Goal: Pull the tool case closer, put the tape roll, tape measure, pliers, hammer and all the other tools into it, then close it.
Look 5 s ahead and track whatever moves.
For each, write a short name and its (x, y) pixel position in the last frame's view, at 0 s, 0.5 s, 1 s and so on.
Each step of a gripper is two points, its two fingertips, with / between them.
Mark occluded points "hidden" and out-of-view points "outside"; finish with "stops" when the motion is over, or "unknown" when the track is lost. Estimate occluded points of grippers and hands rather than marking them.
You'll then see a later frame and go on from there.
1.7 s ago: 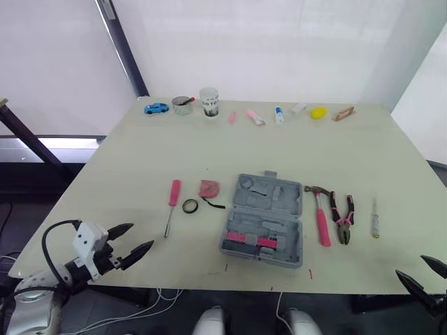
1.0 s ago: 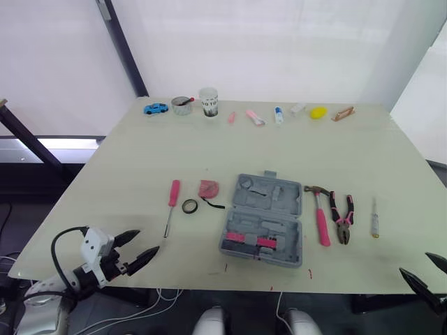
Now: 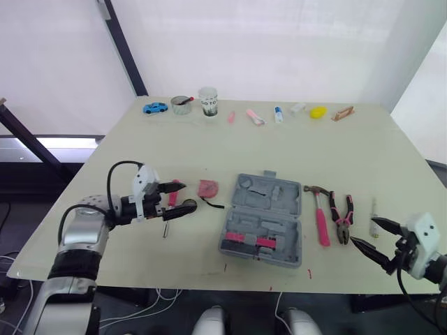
grey tool case: (263, 219) (263, 219) (263, 219) (263, 219) (263, 219) (262, 218) (261, 218) (266, 224) (268, 236) (267, 250) (267, 253)
left gripper: (186, 185)/(197, 207) (199, 192)/(205, 207) (212, 198)/(214, 208) (224, 205)/(222, 209) (226, 207)/(225, 210) (227, 208)/(227, 210) (231, 206)/(229, 209) (236, 212)/(233, 214) (237, 225)/(234, 228) (234, 239)/(231, 243) (232, 244)/(229, 248)
right gripper: (370, 218)/(350, 237) (348, 218)/(334, 231) (325, 218)/(318, 225) (302, 217)/(302, 219) (301, 216)/(301, 218) (297, 216)/(298, 218) (294, 216)/(295, 218) (298, 221)/(299, 223) (301, 232)/(302, 234) (301, 244)/(302, 246) (300, 246)/(302, 248)

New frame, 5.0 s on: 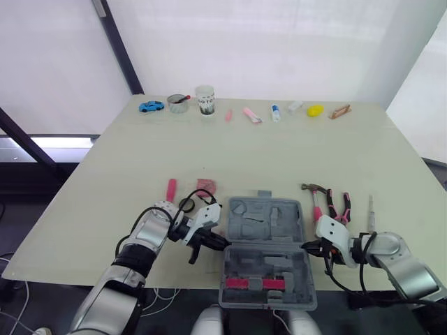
left gripper: (232, 244)/(229, 248) (232, 245)/(229, 249) (231, 246)/(228, 251) (232, 247)/(230, 251) (234, 246)/(232, 251) (233, 246)/(231, 250) (231, 246)/(229, 250) (222, 242)/(221, 245) (179, 230)/(184, 234) (129, 244)/(153, 254) (142, 227)/(161, 245)
right gripper: (300, 246)/(302, 248) (300, 247)/(302, 250) (300, 249)/(302, 251) (302, 251)/(303, 253) (304, 253)/(305, 255) (312, 250)/(313, 253) (322, 247)/(322, 249) (336, 242)/(336, 245) (378, 245)/(370, 248) (434, 270)/(403, 276) (411, 245)/(385, 259)

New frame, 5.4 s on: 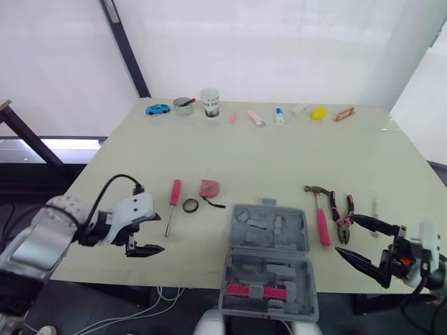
black tape roll: (190, 206) (190, 206) hidden hidden hidden (200, 196) (225, 201) (250, 207) (246, 210) (244, 212) (242, 211)
left gripper: (161, 218)/(166, 249) (179, 203)/(172, 225) (183, 204)/(175, 224) (186, 205)/(179, 225) (192, 202)/(188, 213) (201, 198)/(199, 202) (226, 202)/(223, 207) (252, 208)/(248, 216) (249, 210)/(246, 219) (247, 212)/(244, 221) (245, 209)/(240, 223)
right gripper: (347, 216)/(335, 246) (320, 197)/(312, 230) (318, 201)/(310, 233) (322, 203)/(315, 236) (325, 205)/(317, 238) (327, 207)/(320, 240) (334, 209)/(325, 242) (342, 211)/(332, 243) (346, 212)/(336, 244) stops

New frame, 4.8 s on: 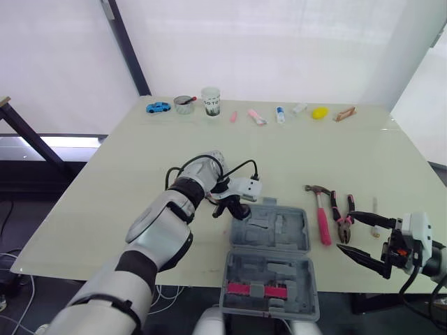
left gripper: (245, 211)/(242, 220) (246, 207)/(238, 227) (248, 203)/(238, 229) (255, 200)/(247, 225) (248, 201)/(248, 219) (247, 203)/(248, 209) (250, 203)/(251, 208) (252, 206)/(253, 213) (233, 212)/(238, 219) (185, 219)/(198, 230) (137, 227)/(158, 241)
right gripper: (347, 213)/(337, 244) (347, 213)/(336, 244) (347, 214)/(336, 244) (348, 216)/(336, 247) (346, 211)/(334, 243) (347, 212)/(333, 243) (345, 210)/(331, 240) (344, 208)/(330, 238) (355, 213)/(338, 240) (381, 224)/(358, 244) (407, 235)/(379, 248)

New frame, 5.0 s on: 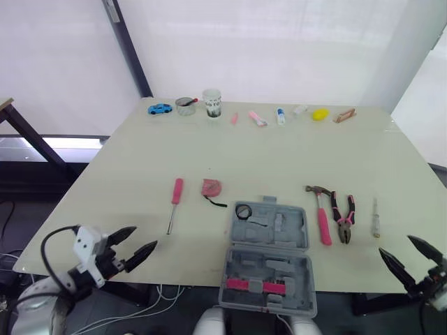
pink tape measure: (209, 188) (209, 188) (209, 188) (209, 188) (209, 188) (209, 188) (210, 188) (211, 188) (212, 187) (208, 192) (200, 214)
left gripper: (137, 227)/(158, 241) (139, 219)/(164, 230) (170, 206)/(197, 208) (188, 202)/(213, 202) (195, 199)/(218, 200) (197, 198)/(217, 199) (202, 198)/(211, 198) (206, 198)/(211, 198) (205, 197)/(209, 197) (200, 202)/(204, 203) (197, 225)/(200, 227)
right gripper: (407, 235)/(379, 248) (404, 236)/(377, 252) (366, 210)/(347, 237) (351, 207)/(336, 236) (350, 209)/(335, 238) (351, 212)/(336, 242) (349, 211)/(333, 241) (347, 210)/(331, 239) (347, 209)/(330, 238) (346, 209)/(330, 239) (338, 216)/(326, 248)

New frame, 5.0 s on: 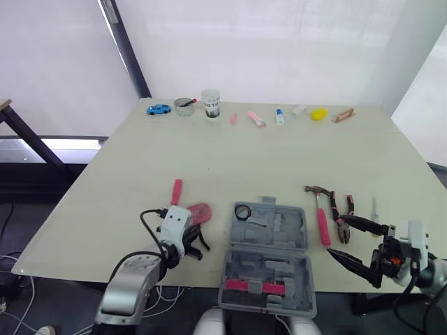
pink tape measure: (200, 214) (195, 238) (192, 241) (193, 240) (193, 240) (193, 241) (194, 242) (196, 242) (240, 225) (284, 209) (293, 206)
left gripper: (197, 225)/(200, 227) (186, 252)/(189, 255) (177, 258)/(198, 273) (185, 238)/(204, 257) (193, 226)/(208, 248) (195, 227)/(207, 252) (197, 229)/(206, 254) (200, 230)/(205, 253) (248, 213)/(247, 239) (296, 197)/(289, 224) (305, 195)/(296, 227)
right gripper: (338, 216)/(326, 248) (335, 225)/(327, 260) (333, 226)/(325, 260) (333, 223)/(323, 256) (333, 222)/(323, 255) (334, 222)/(323, 255) (334, 221)/(323, 254) (334, 219)/(323, 251) (317, 216)/(306, 238) (300, 213)/(288, 225) (293, 211)/(285, 217)

